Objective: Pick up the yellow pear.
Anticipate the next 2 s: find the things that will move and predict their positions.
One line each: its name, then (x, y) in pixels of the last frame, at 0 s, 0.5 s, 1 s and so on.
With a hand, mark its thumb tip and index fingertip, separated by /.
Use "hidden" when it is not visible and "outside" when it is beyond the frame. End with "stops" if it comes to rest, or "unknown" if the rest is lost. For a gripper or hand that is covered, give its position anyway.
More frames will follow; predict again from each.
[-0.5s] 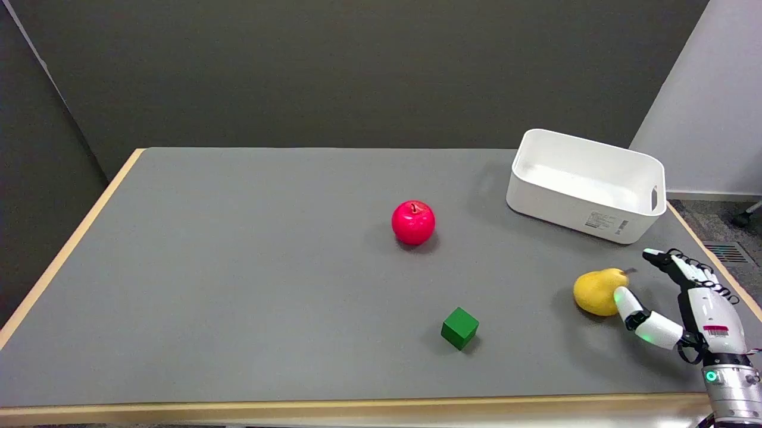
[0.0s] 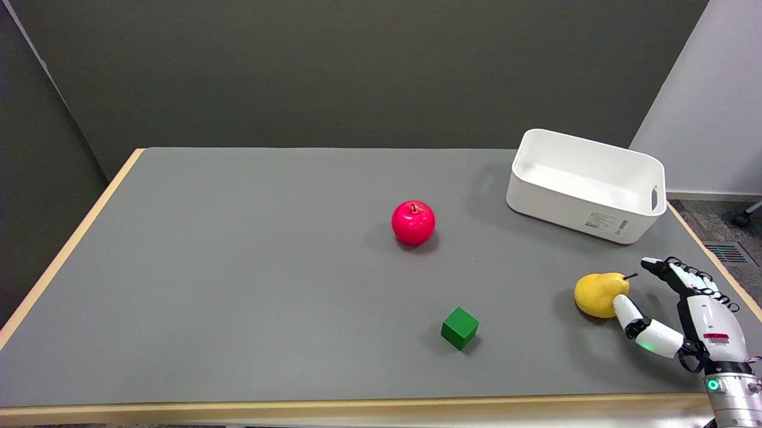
yellow pear: (601, 294) (601, 294) (599, 294) (593, 291) (586, 288)
white robot hand: (619, 298)/(644, 262) (601, 298)/(622, 258) (582, 298)/(602, 254) (567, 298)/(582, 252) (556, 293)/(570, 259)

